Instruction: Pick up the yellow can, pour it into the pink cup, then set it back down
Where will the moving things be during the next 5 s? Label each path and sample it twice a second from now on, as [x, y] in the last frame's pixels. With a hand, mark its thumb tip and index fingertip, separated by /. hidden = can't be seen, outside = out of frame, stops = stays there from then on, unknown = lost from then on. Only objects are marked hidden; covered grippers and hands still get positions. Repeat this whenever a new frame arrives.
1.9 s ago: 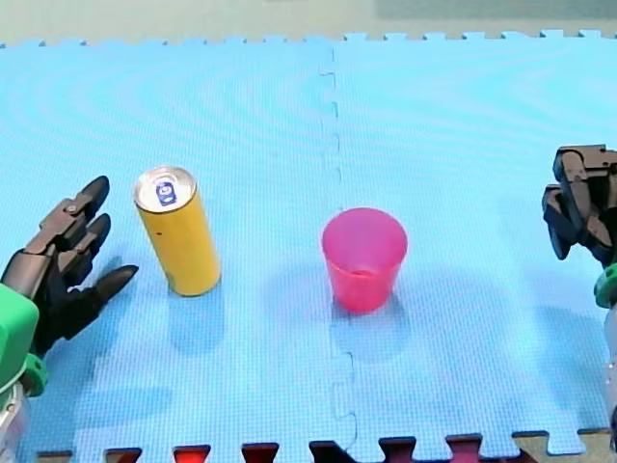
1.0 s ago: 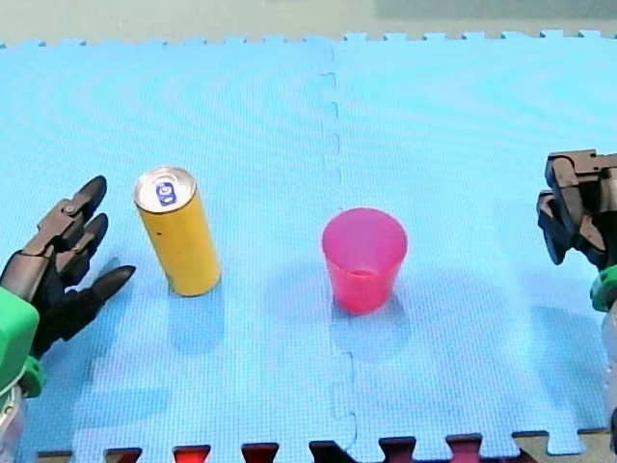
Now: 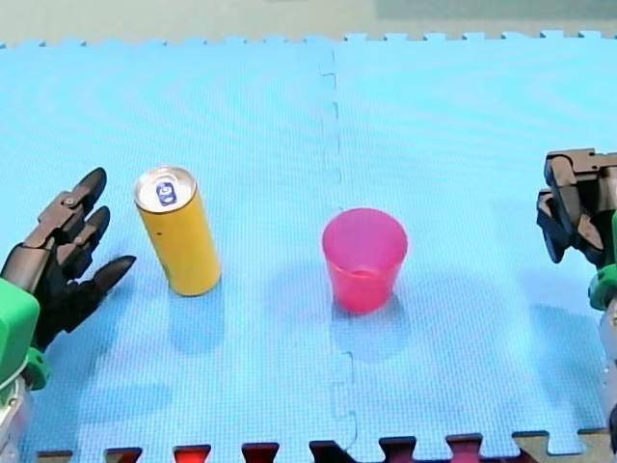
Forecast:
left robot hand: [133, 258]/[103, 170] [136, 227]/[109, 142] [136, 226]/[126, 146] [133, 229]/[146, 158] [131, 240]/[155, 166] [148, 259]/[158, 169] [162, 266]/[160, 168] [160, 256]/[156, 166] [164, 243]/[162, 159] [177, 243]/[174, 159] [187, 246]/[180, 160]

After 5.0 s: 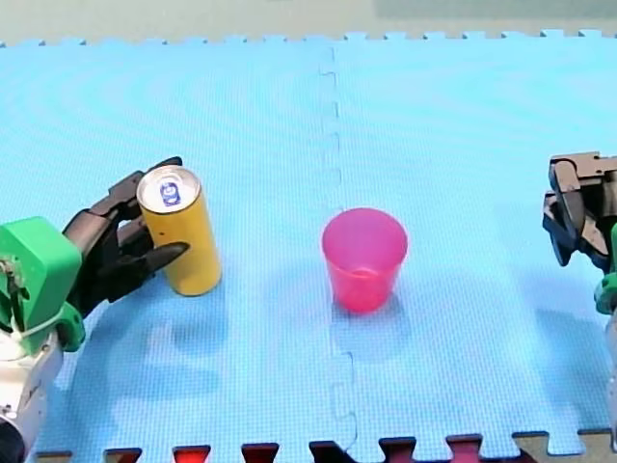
left robot hand: [187, 246]/[180, 160] [195, 248]/[180, 159] [188, 246]/[174, 158] [175, 247]/[163, 161] [159, 239]/[152, 162] [172, 248]/[160, 164] [184, 259]/[168, 166] [185, 261]/[168, 164] [182, 256]/[161, 162] [170, 245]/[146, 156] [148, 251]/[131, 174]
right robot hand: [563, 264]/[577, 235] [564, 269]/[577, 241] [565, 270]/[579, 243] [566, 269]/[582, 242] [567, 266]/[585, 237] [569, 265]/[587, 237] [570, 266]/[588, 237] [570, 267]/[589, 238] [572, 268]/[590, 239] stops

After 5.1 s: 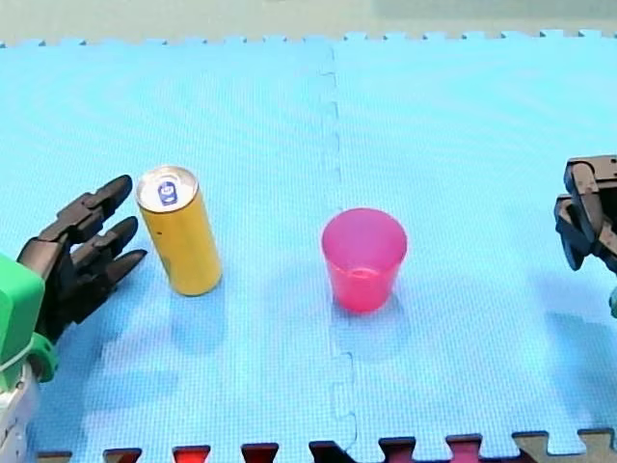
left robot hand: [145, 252]/[129, 177] [150, 265]/[134, 186] [158, 276]/[133, 188] [160, 279]/[134, 188] [161, 276]/[135, 187] [169, 267]/[142, 178] [174, 254]/[150, 162] [186, 249]/[161, 157] [191, 247]/[169, 153] [193, 244]/[172, 152] [194, 241]/[171, 152]

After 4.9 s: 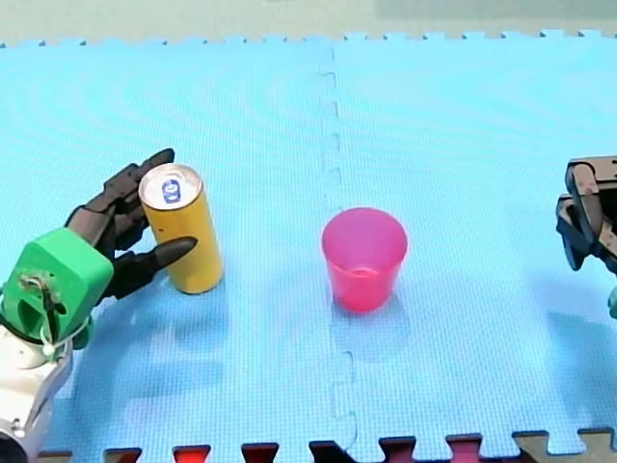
yellow can: [183, 231] [182, 231] [181, 231] [183, 231] [187, 231] [182, 222] [176, 220] [173, 193] [184, 158] [205, 157] [225, 163]
left robot hand: [196, 240]/[173, 151] [188, 242]/[165, 156] [188, 234]/[164, 150] [201, 231]/[175, 144] [211, 234]/[186, 147] [212, 228]/[185, 150] [207, 227]/[180, 155] [204, 202]/[178, 127] [217, 169]/[191, 89] [238, 168]/[214, 90] [258, 171]/[233, 97]
right robot hand: [576, 269]/[595, 240] [577, 270]/[596, 242] [579, 272]/[597, 244] [579, 274]/[596, 247] [579, 276]/[596, 249] [579, 276]/[596, 249] [577, 275]/[593, 248] [572, 274]/[588, 246] [565, 274]/[581, 246] [559, 274]/[574, 247] [557, 275]/[571, 248]

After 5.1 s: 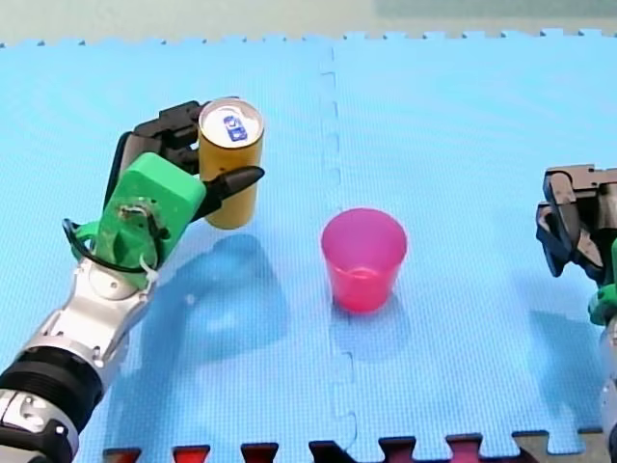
yellow can: [230, 164] [247, 161] [266, 162] [291, 159] [299, 155] [290, 156] [284, 155] [283, 155] [278, 149] [279, 147] [268, 153]
left robot hand: [263, 172]/[238, 98] [279, 169]/[256, 95] [299, 175]/[280, 95] [329, 180]/[314, 95] [342, 187]/[332, 98] [332, 196]/[331, 103] [320, 198]/[327, 104] [318, 198]/[329, 105] [316, 196]/[334, 102] [319, 194]/[334, 100] [310, 186]/[299, 90]

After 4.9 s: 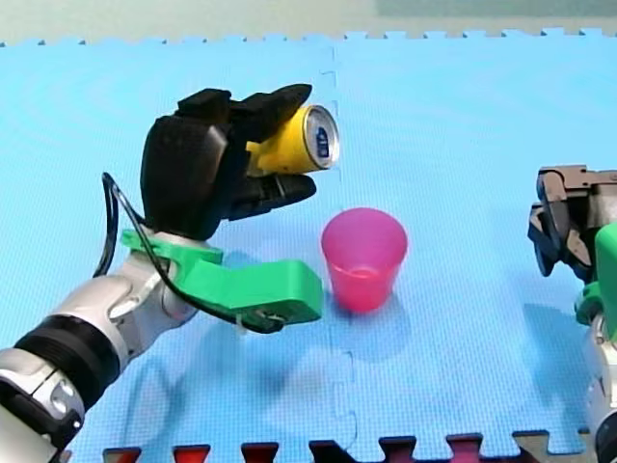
yellow can: [274, 150] [250, 164] [223, 189] [215, 193] [198, 194] [171, 199] [154, 215] [154, 229] [161, 233] [171, 236] [178, 239]
left robot hand: [315, 186]/[310, 88] [295, 186]/[267, 95] [256, 192]/[218, 115] [234, 186]/[202, 115] [221, 191]/[184, 117] [202, 200]/[156, 122] [182, 212]/[134, 140] [176, 220]/[129, 154] [180, 223]/[135, 159] [194, 226]/[147, 161] [202, 231]/[155, 164]
right robot hand: [547, 275]/[562, 248] [549, 276]/[564, 249] [553, 276]/[568, 248] [557, 276]/[572, 249] [559, 276]/[575, 249] [561, 276]/[577, 249] [569, 272]/[589, 244] [578, 269]/[600, 240] [582, 267]/[603, 238] stops

